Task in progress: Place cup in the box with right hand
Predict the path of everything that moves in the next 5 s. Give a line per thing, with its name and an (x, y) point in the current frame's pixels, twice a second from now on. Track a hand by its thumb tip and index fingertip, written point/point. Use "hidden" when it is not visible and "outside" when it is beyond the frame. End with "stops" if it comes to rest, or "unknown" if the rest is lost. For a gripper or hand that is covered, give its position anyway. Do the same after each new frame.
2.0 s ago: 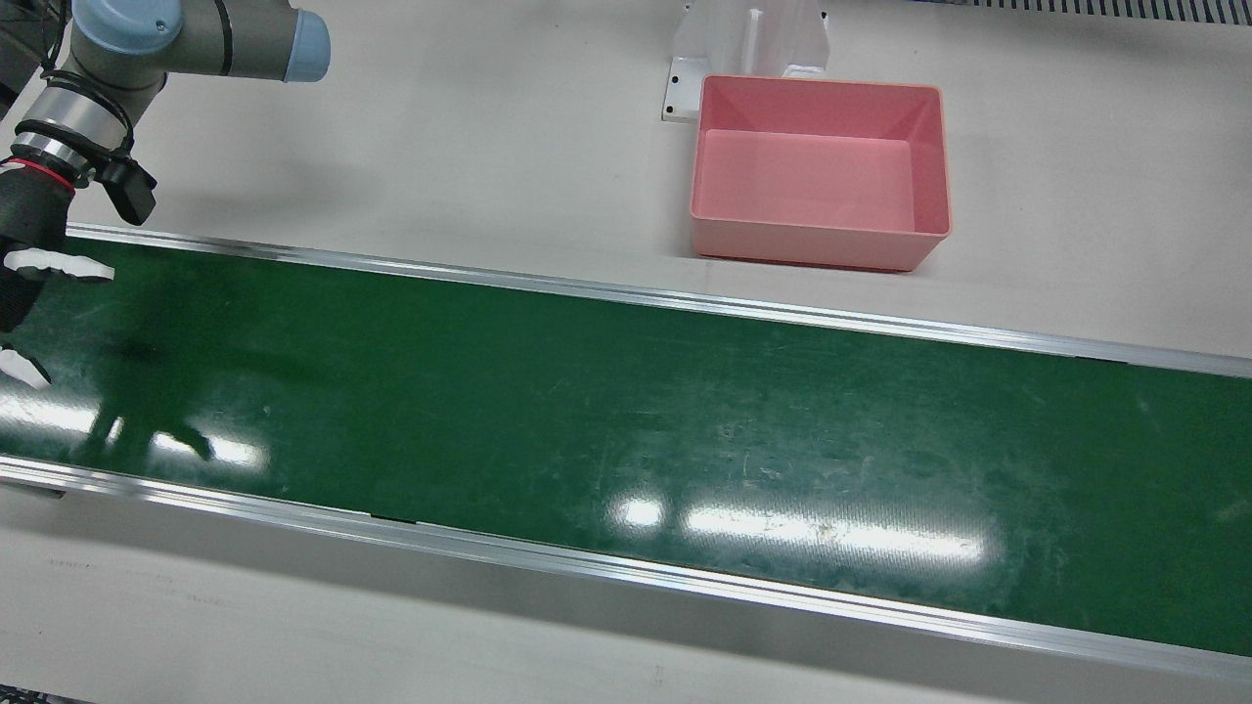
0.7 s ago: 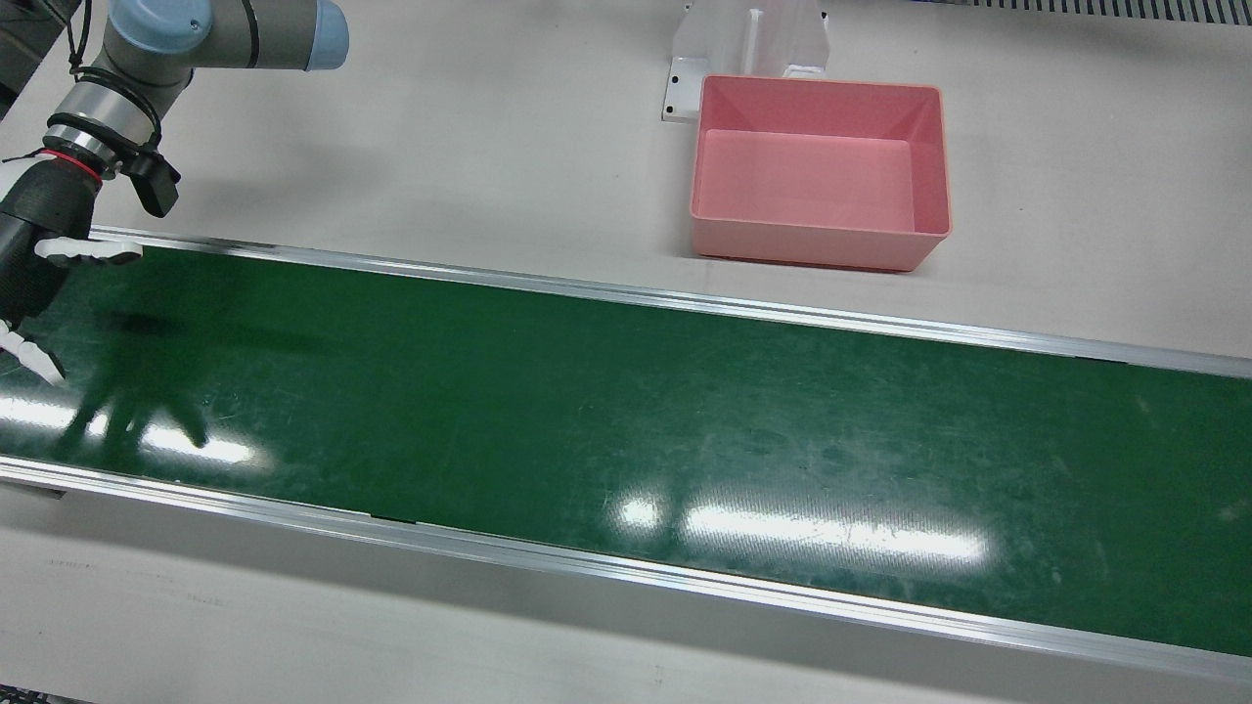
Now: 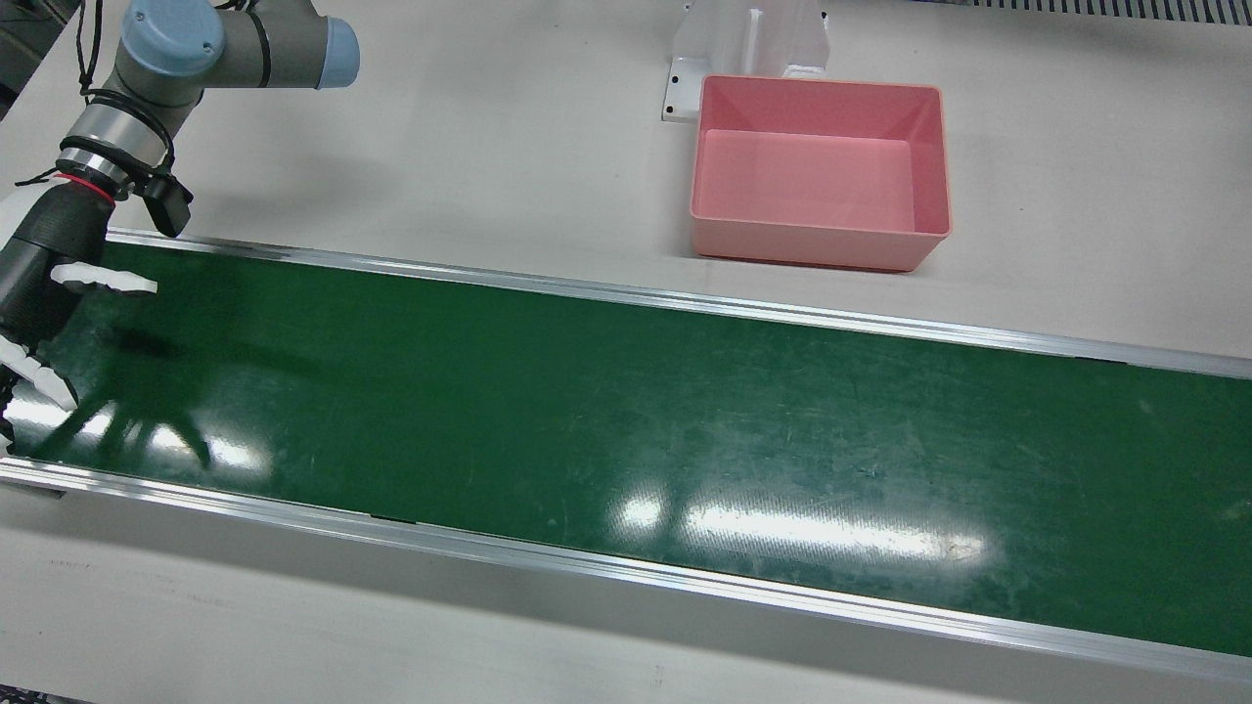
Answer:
blue plastic cup: hidden hidden (1250, 544) (1180, 529) (1102, 514) (1023, 498) (939, 485) (854, 472) (770, 459) (689, 448) (609, 436)
white five-fingered robot hand: (154, 287)/(74, 407) (166, 299)/(82, 418) (177, 310)/(89, 429) (186, 314)/(103, 430) (195, 318)/(117, 430) stops

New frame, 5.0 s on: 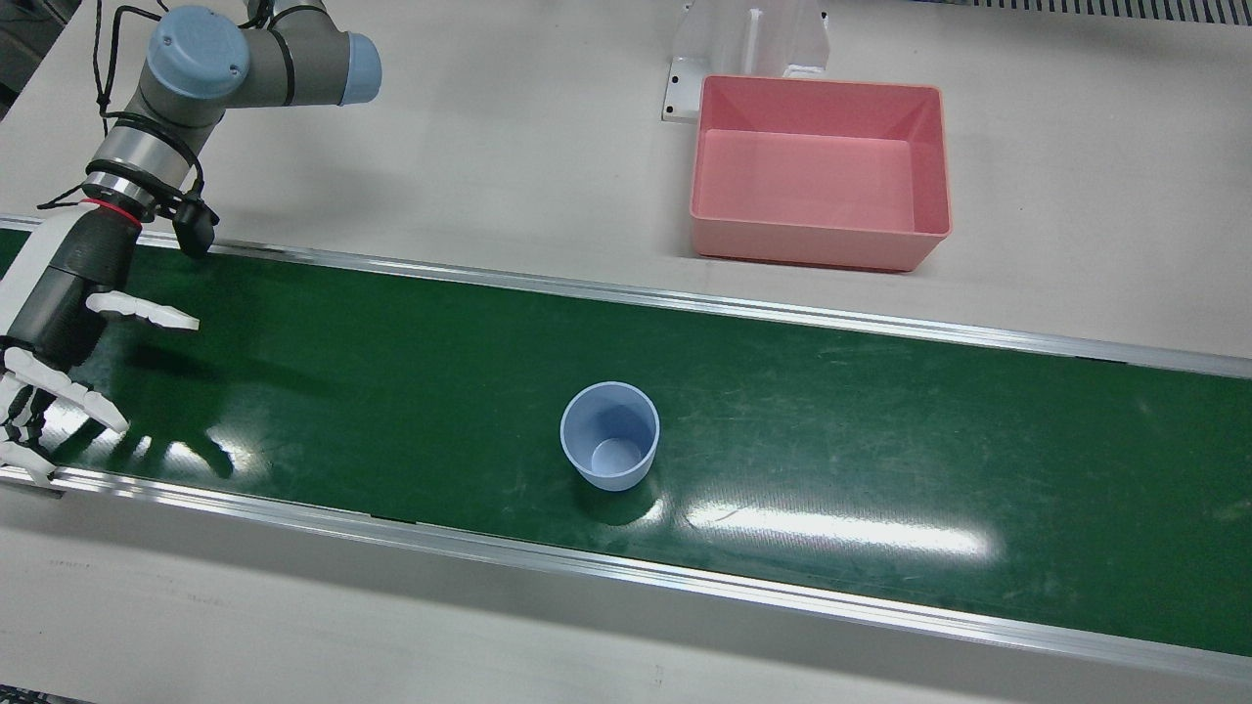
blue plastic cup: (610, 436) (563, 429) (487, 419) (395, 407) (341, 400) (281, 392) (210, 382) (141, 371) (77, 356) (48, 318) (166, 180)
white five-fingered robot hand: (198, 325)/(125, 428) (199, 313)/(125, 427) (200, 313)/(126, 426) (200, 319)/(127, 426) (200, 321)/(128, 426) (199, 322)/(128, 426) (198, 321)/(127, 426) (181, 318)/(109, 422) (122, 309)/(49, 406) (91, 274)/(21, 362) (179, 130)/(129, 198)

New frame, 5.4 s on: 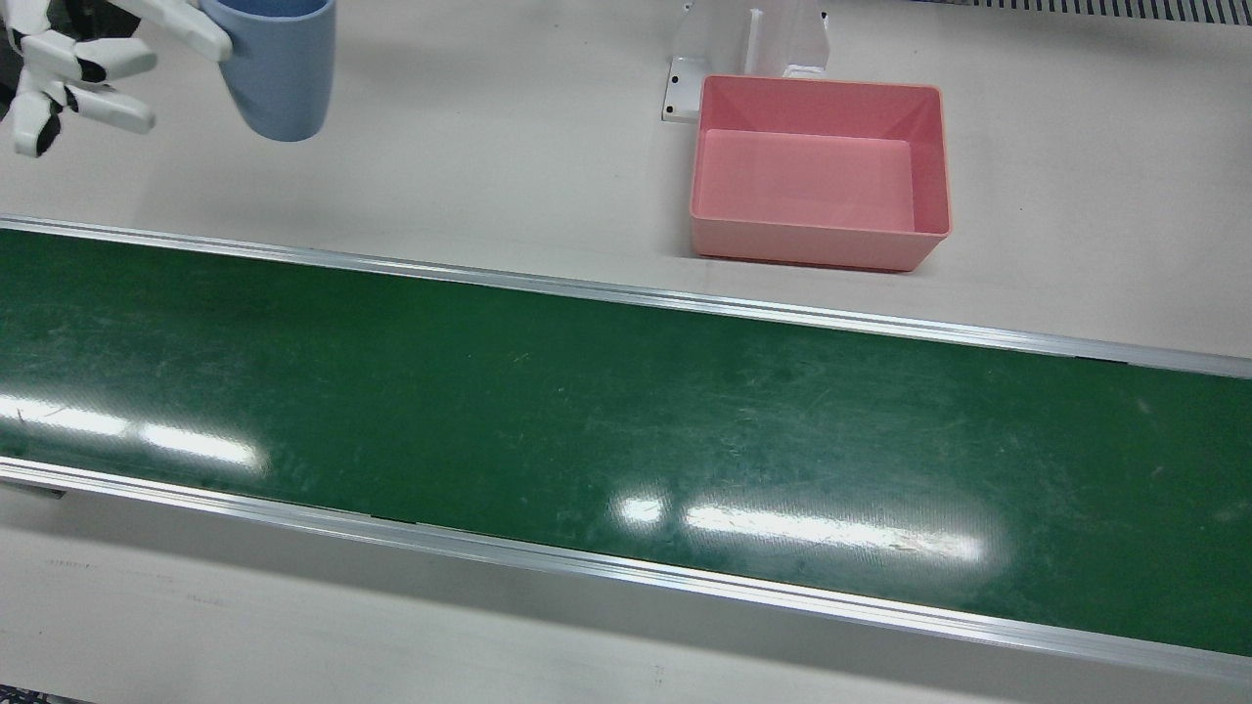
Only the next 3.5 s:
blue plastic cup: (272, 57) (518, 62) (642, 85) (742, 111) (787, 164) (804, 206) (805, 211) (806, 217)
white five-fingered robot hand: (258, 0)/(227, 51) (511, 0)/(509, 71) (644, 21)/(646, 100) (754, 47)/(756, 129) (783, 45)/(788, 133) (746, 34)/(751, 132) (638, 21)/(637, 141) (536, 8)/(528, 149)

